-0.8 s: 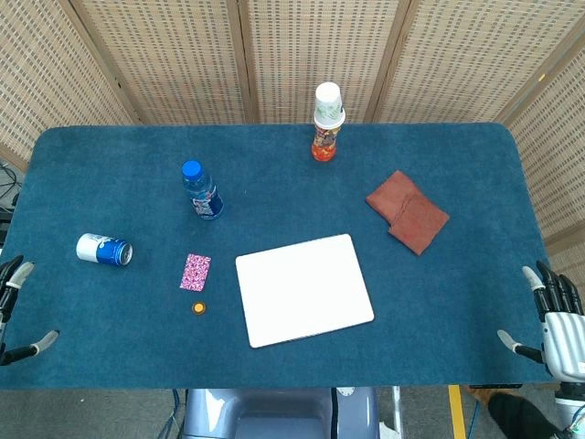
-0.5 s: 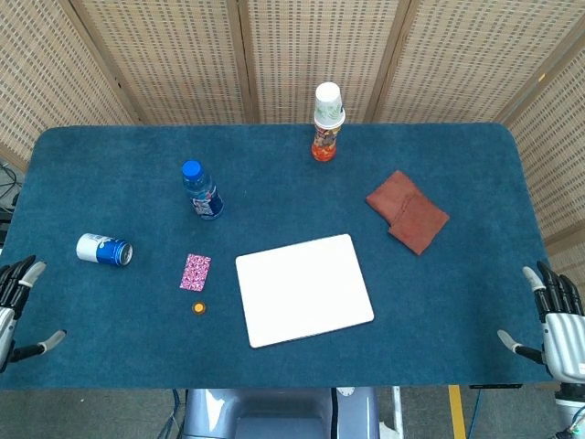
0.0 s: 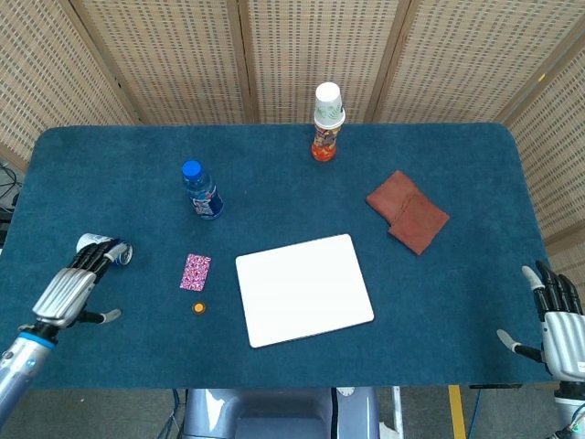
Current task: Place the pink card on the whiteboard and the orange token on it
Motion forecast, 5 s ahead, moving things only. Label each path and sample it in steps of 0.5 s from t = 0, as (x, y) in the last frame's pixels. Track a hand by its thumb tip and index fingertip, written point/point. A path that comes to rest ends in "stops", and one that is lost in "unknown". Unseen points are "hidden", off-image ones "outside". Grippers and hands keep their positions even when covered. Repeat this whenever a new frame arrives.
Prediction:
pink patterned card: (195, 273) (195, 273) (195, 273) (195, 273) (195, 273) (195, 273) (193, 270) (189, 267) (212, 270) (255, 277) (280, 283)
left robot hand: (120, 312)/(125, 245) (160, 298)/(174, 241) (181, 293)/(198, 243) (185, 294)/(199, 249) (186, 294)/(198, 252) (186, 292)/(196, 252) (183, 287)/(193, 252) (179, 280)/(185, 252) (202, 281)/(208, 255) (243, 290)/(255, 259) (260, 297)/(282, 253)

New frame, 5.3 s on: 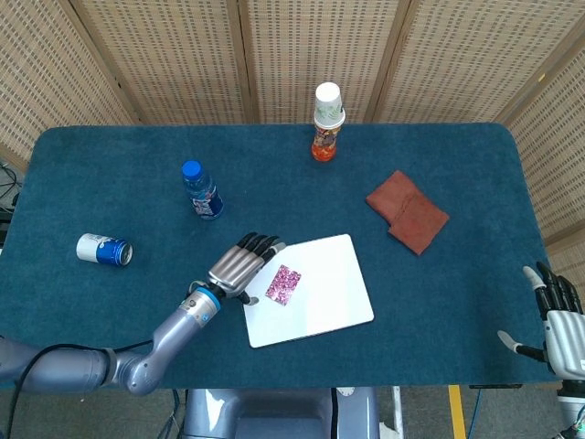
round orange token: (198, 308) (198, 308) (198, 308) (198, 308) (198, 308) (197, 311) (205, 297) (244, 286) (277, 287) (280, 284) (280, 283)
left robot hand: (257, 300)/(284, 245) (206, 307)/(222, 279) (194, 312)/(206, 288) (190, 318)/(202, 296) (192, 317)/(202, 297) (192, 318)/(199, 302) (200, 304)/(207, 288) (239, 293)/(247, 277) (272, 293)/(280, 278) (274, 292)/(284, 271) (263, 291)/(285, 244)

